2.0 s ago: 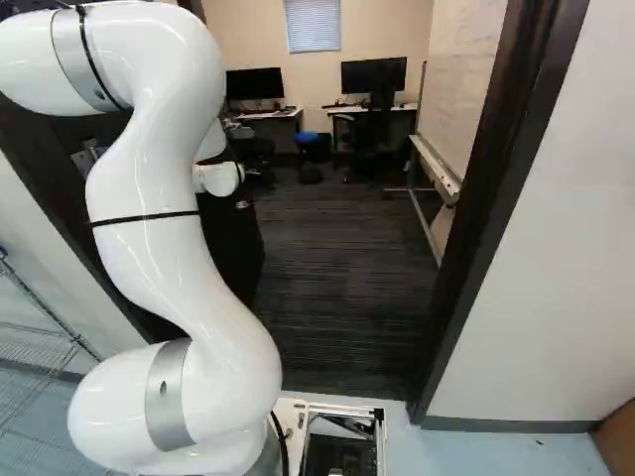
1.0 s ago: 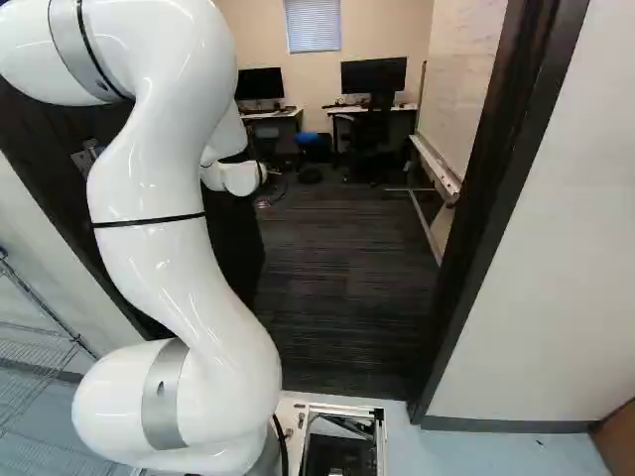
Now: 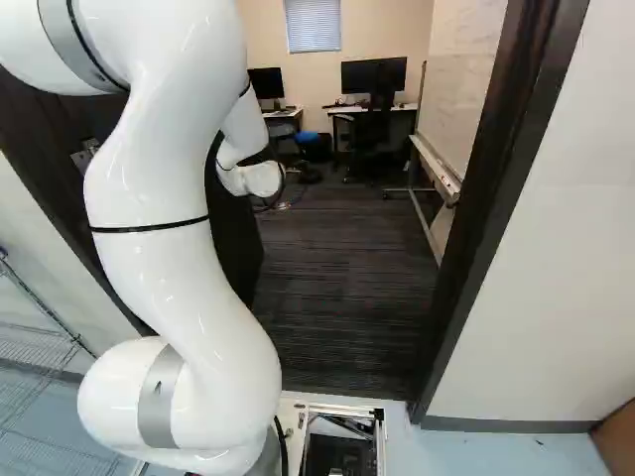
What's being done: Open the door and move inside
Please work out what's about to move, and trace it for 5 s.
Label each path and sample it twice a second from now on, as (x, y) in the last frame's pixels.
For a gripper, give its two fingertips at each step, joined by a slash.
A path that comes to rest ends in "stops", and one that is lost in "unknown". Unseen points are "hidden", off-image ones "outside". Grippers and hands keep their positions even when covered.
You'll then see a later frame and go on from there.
black robot gripper: (262, 150)/(301, 165) (272, 150)/(312, 166) (279, 151)/(319, 168) (279, 155)/(320, 172) (279, 162)/(320, 179) (279, 170)/(320, 186) (278, 186)/(320, 205) (277, 199)/(320, 220) (276, 205)/(320, 227) stops

